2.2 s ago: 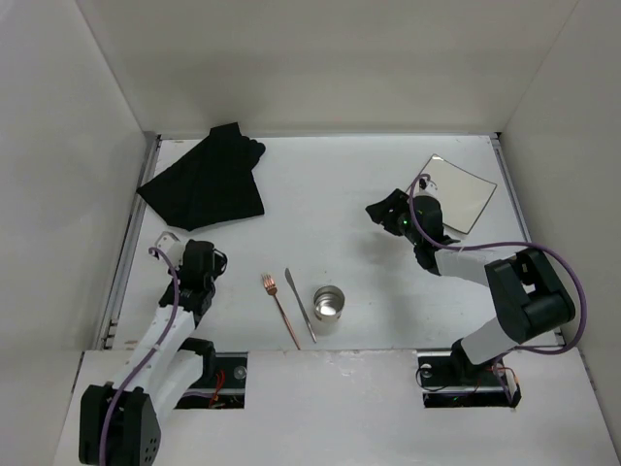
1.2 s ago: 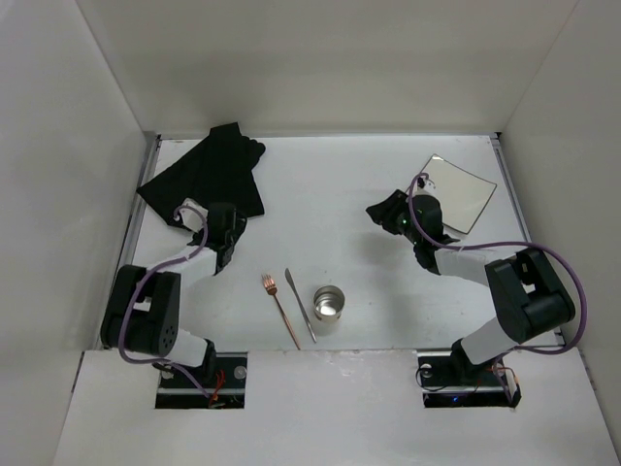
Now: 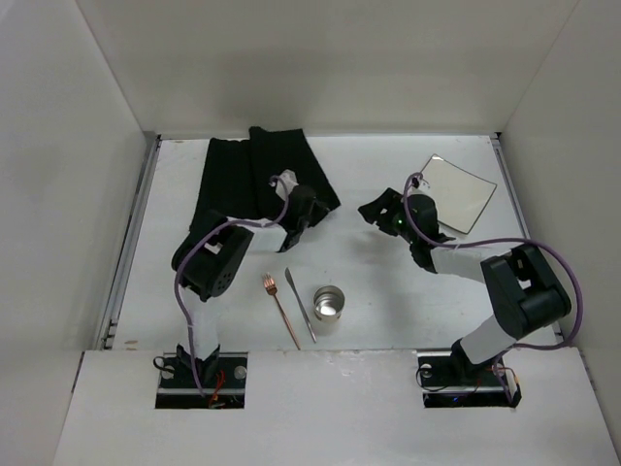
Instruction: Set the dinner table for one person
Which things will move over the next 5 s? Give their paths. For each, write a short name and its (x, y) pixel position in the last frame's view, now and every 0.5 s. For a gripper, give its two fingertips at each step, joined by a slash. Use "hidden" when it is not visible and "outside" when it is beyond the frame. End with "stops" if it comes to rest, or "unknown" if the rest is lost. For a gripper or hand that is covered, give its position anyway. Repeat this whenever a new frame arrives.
black cloth placemat: (260, 180) (289, 185) (289, 185) (289, 185) (290, 186) (291, 188) (291, 190) (304, 198) (321, 209) stops
robot's left gripper: (325, 208)/(329, 206) (325, 233)/(338, 228) (233, 254)/(243, 242) (213, 251)/(220, 236) (218, 237)/(220, 231) (228, 245)/(229, 242) (230, 248)/(232, 245) (237, 249)/(239, 246) (249, 263)/(251, 260) (238, 261)/(245, 252) (239, 264)/(247, 255)
robot's right gripper: (360, 208)/(374, 215) (360, 218)/(373, 226) (365, 220)/(380, 229) (365, 222)/(372, 227) (371, 224)/(371, 224) (388, 224)/(395, 230) (372, 220)/(376, 225) (385, 234)/(385, 234) (401, 246)/(403, 248) (440, 220)/(448, 234) (466, 224)/(470, 239)

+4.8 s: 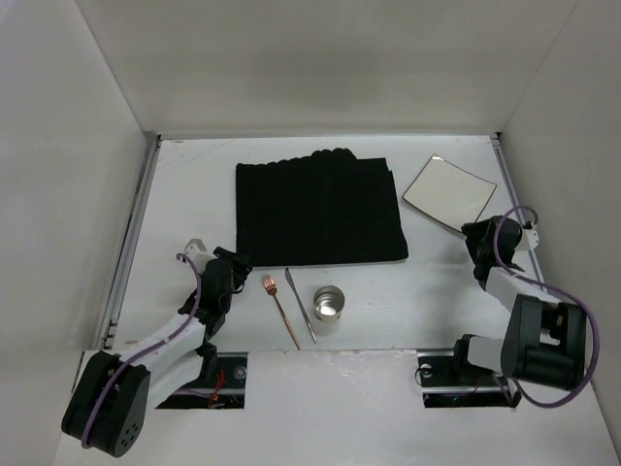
white square plate: (450, 193) (450, 194) (450, 194) (445, 195) (394, 199) (343, 202) (311, 203) stops
robot's left gripper: (238, 264)/(246, 255) (239, 263)/(248, 254) (241, 264)/(250, 256) (241, 264)/(250, 256) (241, 265)/(250, 256) (239, 260)/(248, 252) (238, 261)/(247, 252) (239, 261)/(248, 253) (239, 259)/(248, 251) (239, 258)/(248, 250) (248, 249)/(256, 244)
robot's right gripper: (466, 225)/(472, 241) (465, 224)/(467, 233) (463, 218)/(463, 218) (463, 224)/(463, 224) (443, 204)/(443, 204) (359, 203)/(359, 203) (343, 221)/(343, 221) (345, 216)/(346, 223) (360, 215)/(364, 225) (366, 229)/(367, 230) (339, 288)/(353, 285)

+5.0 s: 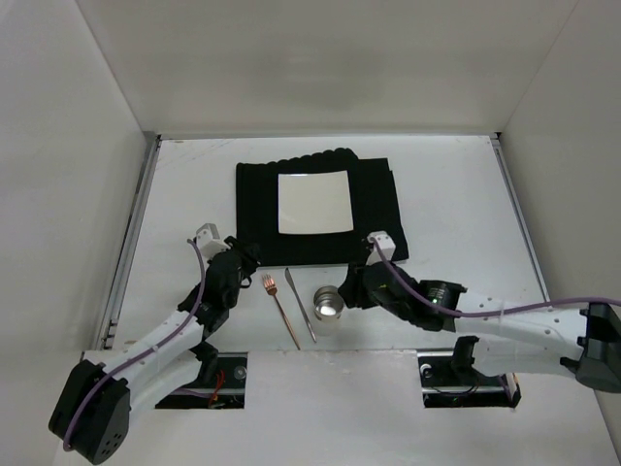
metal cup: (329, 303) (332, 294) (350, 230) (380, 159) (376, 163) stops
silver knife: (301, 305) (301, 305) (301, 305) (301, 305) (301, 305) (301, 305) (301, 305) (301, 305) (301, 305) (303, 309) (337, 270)
robot's left gripper: (248, 249)/(256, 244) (249, 251)/(258, 245) (252, 250)/(262, 244) (256, 243)/(267, 238) (270, 250)/(282, 246) (289, 265)/(302, 263) (295, 301)/(308, 298) (297, 317)/(307, 313) (302, 316)/(308, 314) (304, 320)/(308, 319) (341, 280)/(345, 279)
robot's right gripper: (339, 289)/(353, 285) (343, 295)/(343, 295) (372, 203)/(372, 203) (395, 156)/(395, 156) (389, 160)/(392, 161) (395, 167)/(406, 172) (410, 208)/(412, 208) (407, 206)/(409, 207) (405, 203)/(412, 207) (413, 200)/(422, 205) (420, 201)/(428, 207)

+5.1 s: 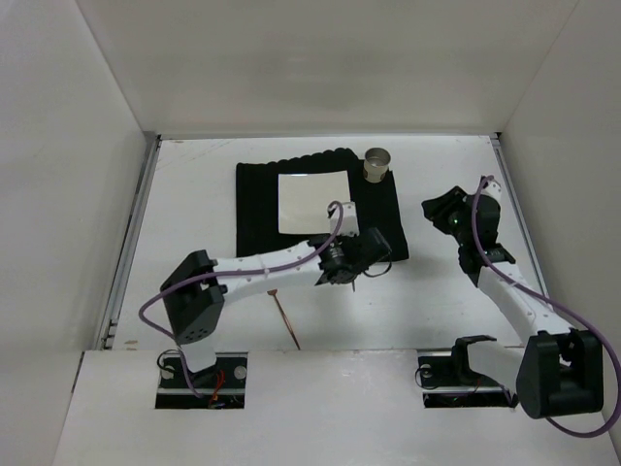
silver knife: (348, 257) (367, 219) (371, 213) stops
copper fork: (281, 311) (281, 311) (281, 311) (281, 311) (281, 311) (281, 311) (281, 311) (281, 311) (281, 311) (273, 292) (258, 254)
robot's left gripper: (349, 261)/(353, 261) (366, 218)/(369, 217) (374, 218)/(377, 218) (372, 223)/(375, 222) (370, 223)/(377, 221) (353, 220)/(364, 220) (279, 274)/(287, 273) (271, 316)/(282, 313) (279, 319)/(288, 316) (281, 317)/(285, 316) (254, 260)/(258, 259)

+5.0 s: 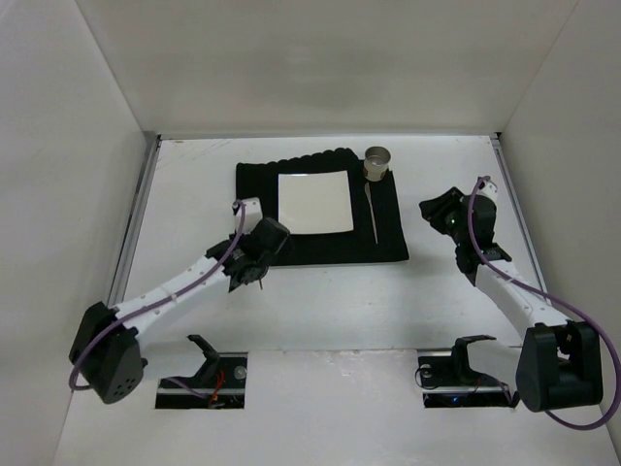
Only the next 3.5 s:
copper fork: (257, 252) (261, 232) (262, 222) (263, 217) stops
robot's left gripper: (254, 254)/(258, 254) (258, 218)/(262, 218) (264, 222)/(267, 222) (262, 222)/(265, 222) (258, 221)/(267, 221) (247, 217)/(255, 215) (200, 262)/(210, 254) (201, 271)/(213, 258)

